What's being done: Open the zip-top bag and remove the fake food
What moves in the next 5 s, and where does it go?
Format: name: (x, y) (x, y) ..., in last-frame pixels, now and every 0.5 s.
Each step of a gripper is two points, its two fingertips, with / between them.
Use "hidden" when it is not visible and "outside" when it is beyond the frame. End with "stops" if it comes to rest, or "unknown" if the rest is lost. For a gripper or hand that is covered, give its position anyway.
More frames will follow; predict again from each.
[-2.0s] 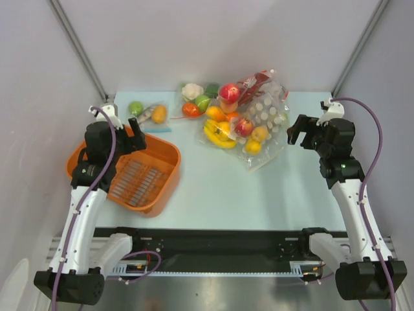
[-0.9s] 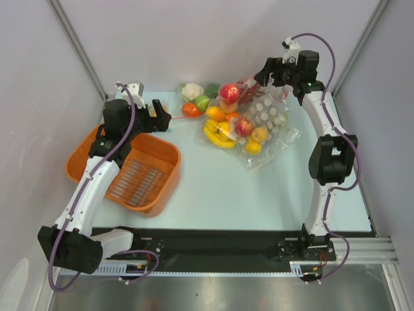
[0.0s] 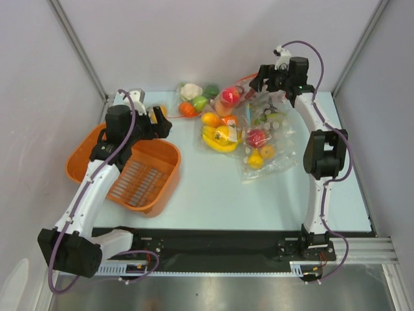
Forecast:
clear zip-top bag with orange zipper and lobster: (241, 97) (231, 103) (225, 108) (227, 107) (236, 110) (247, 143) (250, 163) (252, 166) (253, 168) stops
red toy lobster: (245, 95) (231, 106) (221, 113) (224, 113) (240, 114) (247, 142) (248, 155) (249, 159) (251, 163) (253, 168) (251, 169)
red toy apple: (230, 97) (220, 108) (214, 119) (218, 119) (223, 116) (232, 156) (242, 180) (242, 187) (243, 191) (238, 192) (231, 187)
toy peach: (223, 108) (213, 114) (207, 119) (210, 120) (223, 122) (227, 147) (232, 164) (234, 168) (235, 171) (234, 173) (231, 169)
bag of toy bananas and yellow produce: (219, 133) (216, 140) (211, 145) (212, 147) (212, 148) (209, 150) (209, 157) (209, 158) (210, 158) (206, 157) (203, 156)
dotted bag of red and yellow toy fruit: (267, 144) (267, 150) (268, 160) (270, 160) stops
robot's left gripper: (149, 124)/(170, 124) (149, 128)/(170, 127) (150, 130)/(170, 130) (155, 131)/(175, 131) (171, 115)/(191, 118) (201, 123)/(219, 127) (214, 130)/(231, 131) (213, 135)/(229, 134) (226, 139)/(231, 138) (235, 141)/(235, 141) (242, 135)/(242, 135)
robot's right gripper: (250, 85)/(265, 83) (233, 95)/(251, 98) (237, 107)/(238, 108) (241, 107)/(241, 107) (248, 95)/(248, 95) (259, 157)/(259, 157) (269, 190)/(279, 193) (268, 191)/(285, 195) (269, 188)/(286, 193) (267, 157)/(284, 161) (260, 133)/(274, 130)

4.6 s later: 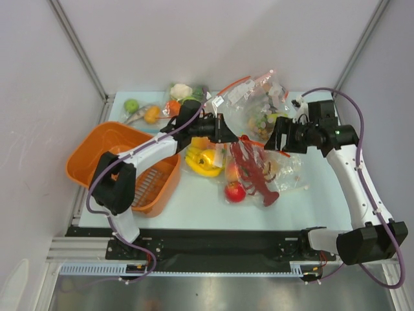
clear zip-top bag with orange zipper and lobster: (254, 172) (252, 169) (249, 167) (248, 167) (250, 164) (252, 164) (253, 165) (252, 169) (249, 177) (246, 188) (245, 191)
red toy lobster: (252, 169) (250, 168) (248, 168) (247, 167) (250, 165) (252, 165) (253, 166) (254, 171) (251, 177) (248, 189) (246, 193)
red toy apple: (235, 192) (229, 185) (223, 179) (222, 178) (229, 174) (236, 172) (236, 171) (233, 180) (228, 185) (224, 193) (223, 195)
toy peach: (234, 172) (231, 168) (228, 163) (227, 163) (231, 160) (235, 159) (236, 160) (235, 165) (233, 170) (231, 178) (230, 181)
robot's left gripper: (238, 139)/(238, 139) (243, 135)/(243, 135) (242, 137)/(242, 137) (242, 136)/(242, 136) (235, 124)/(235, 124) (231, 131)/(237, 139) (235, 137)/(238, 141) (237, 143)/(237, 143) (238, 148)/(239, 148) (241, 157)/(241, 157) (240, 160)/(240, 160)
robot's right gripper: (265, 148)/(282, 150) (260, 134)/(274, 131) (259, 147)/(268, 144) (263, 149)/(263, 149) (261, 139)/(261, 139) (259, 146)/(259, 146) (259, 148)/(259, 148) (261, 150)/(261, 150) (260, 136)/(266, 133) (238, 143)/(245, 138) (236, 144)/(240, 141)

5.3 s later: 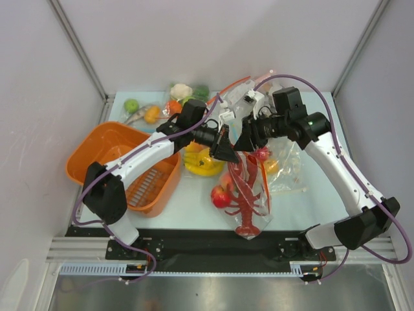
clear zip-top bag with orange zipper and lobster: (243, 192) (243, 192) (243, 192) (243, 192) (242, 191) (244, 190) (245, 188) (245, 188) (245, 187) (244, 179) (244, 174)
red toy lobster: (245, 194) (245, 194) (244, 194) (244, 194) (243, 193) (243, 190) (245, 189) (246, 190) (246, 189) (244, 182) (244, 178)
red toy apple: (221, 196) (221, 196) (220, 195) (219, 195) (220, 193) (225, 184) (227, 181) (230, 183) (230, 183) (229, 177) (230, 174)
toy peach: (228, 182) (228, 181) (227, 181) (227, 181) (228, 180) (232, 176) (234, 175) (236, 175) (237, 175) (236, 169) (236, 166)
robot's left gripper: (239, 161)/(239, 161) (239, 160)/(239, 161) (239, 161)/(239, 162) (239, 160)/(239, 161) (238, 161)/(239, 162) (241, 157)/(241, 162) (244, 157)/(244, 158) (243, 155)/(243, 155) (244, 153)/(244, 153) (240, 144)/(240, 144) (240, 138)/(240, 138)
robot's right gripper: (234, 148)/(238, 144) (234, 149)/(238, 145) (235, 146)/(239, 144) (236, 148)/(239, 145) (236, 147)/(236, 147) (237, 150)/(237, 149) (240, 148)/(241, 148) (246, 149)/(246, 149) (248, 151)/(249, 150) (252, 151)/(253, 150) (257, 153)/(258, 152)

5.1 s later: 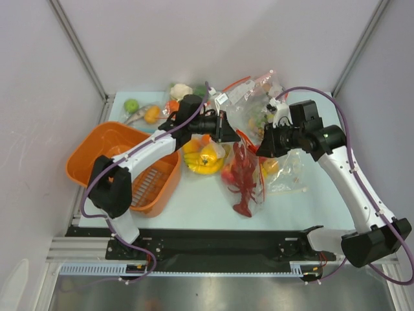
clear zip-top bag with orange zipper and lobster: (244, 173) (246, 170) (248, 165) (246, 160) (246, 159) (252, 162) (255, 164) (256, 166) (258, 170) (259, 172) (259, 174)
red toy lobster: (245, 177) (245, 173) (245, 168) (243, 164) (243, 162) (247, 164) (248, 167) (249, 169) (251, 172) (252, 175) (252, 176)
red toy apple: (230, 174) (232, 170) (233, 167) (232, 164) (235, 164) (233, 163) (233, 163) (234, 164) (236, 166) (236, 169) (236, 170)
toy peach: (236, 166) (236, 164) (234, 162) (231, 160) (233, 159) (237, 157) (239, 156) (240, 157) (243, 158) (244, 161) (245, 162)
robot's left gripper: (240, 138)/(240, 138) (240, 134)/(240, 134) (239, 130)/(239, 130) (234, 124)/(234, 124) (237, 123)/(237, 123) (242, 129)/(242, 129) (245, 132)/(245, 132) (247, 134)/(247, 134) (250, 137)/(250, 137) (251, 140)/(251, 140) (252, 141)/(252, 141)
robot's right gripper: (257, 154)/(258, 153) (259, 154)/(260, 154) (263, 164)/(264, 164) (265, 171)/(266, 171) (265, 173)/(266, 173) (259, 147)/(269, 146) (267, 147)/(277, 146) (265, 152)/(274, 151) (263, 151)/(272, 150) (264, 144)/(273, 143) (265, 148)/(274, 148)

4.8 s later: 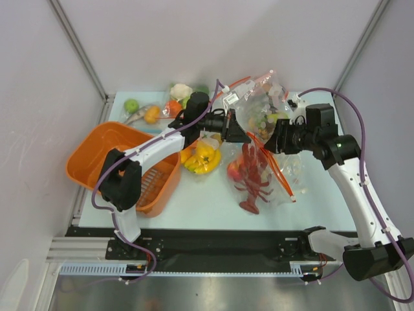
clear zip-top bag with orange zipper and lobster: (259, 174) (259, 174) (262, 171) (266, 169) (268, 165) (266, 158) (260, 161) (257, 163) (255, 163) stops
red toy lobster: (252, 176) (252, 176) (256, 174) (262, 170) (265, 165) (265, 159) (259, 162) (257, 165) stops
red toy apple: (236, 170) (235, 170) (238, 169) (245, 167) (250, 163) (257, 154) (261, 156) (264, 158) stops
toy peach: (245, 162) (245, 162) (245, 161) (250, 160) (254, 156) (258, 149) hidden hidden hidden hidden hidden
robot's left gripper: (251, 141)/(251, 141) (252, 140)/(252, 140) (252, 136)/(254, 139) (252, 126)/(259, 129) (242, 137)/(255, 140) (240, 122)/(254, 126) (256, 137)/(268, 140) (244, 144)/(257, 147) (235, 155)/(248, 159) (235, 157)/(249, 161) (232, 154)/(247, 157)
robot's right gripper: (265, 146)/(274, 146) (266, 154)/(274, 154) (271, 156)/(271, 156) (276, 147)/(276, 147) (277, 145)/(277, 145) (282, 132)/(282, 132) (267, 139)/(267, 139) (263, 137)/(263, 137) (260, 139)/(260, 139) stops

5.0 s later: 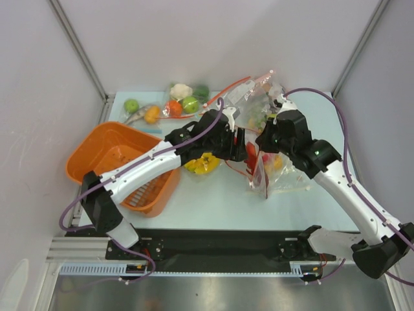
clear zip-top bag with orange zipper and lobster: (253, 163) (252, 162) (252, 159) (253, 158) (252, 157) (244, 154) (244, 154) (243, 154) (246, 153) (255, 152) (260, 148)
red toy lobster: (256, 165) (255, 165) (253, 161) (252, 160) (251, 159) (245, 160) (245, 160) (244, 160) (245, 159) (243, 154) (233, 141)
red toy apple: (265, 158) (265, 158) (267, 157) (272, 156) (273, 155) (267, 152) (267, 152) (267, 152) (270, 153) (279, 151) (284, 152)
toy peach: hidden hidden hidden hidden (266, 148) (258, 144) (257, 144) (256, 143) (258, 143) (263, 140) (265, 146)
robot's left gripper: (232, 153)/(247, 156) (236, 150)/(246, 152) (240, 148)/(245, 148) (239, 147)/(243, 147) (237, 147)/(240, 146) (229, 143)/(231, 143) (228, 142)/(230, 141) (229, 141)/(231, 140) (227, 140)/(229, 139) (225, 138)/(226, 137) (216, 134)/(218, 133)
robot's right gripper: (258, 140)/(258, 140) (254, 142)/(254, 142) (253, 145)/(253, 145) (254, 142)/(254, 142) (265, 135)/(277, 138) (272, 156)/(283, 163) (265, 169)/(274, 175) (261, 170)/(265, 173) (267, 171)/(267, 171) (280, 168)/(280, 168) (284, 170)/(284, 170)

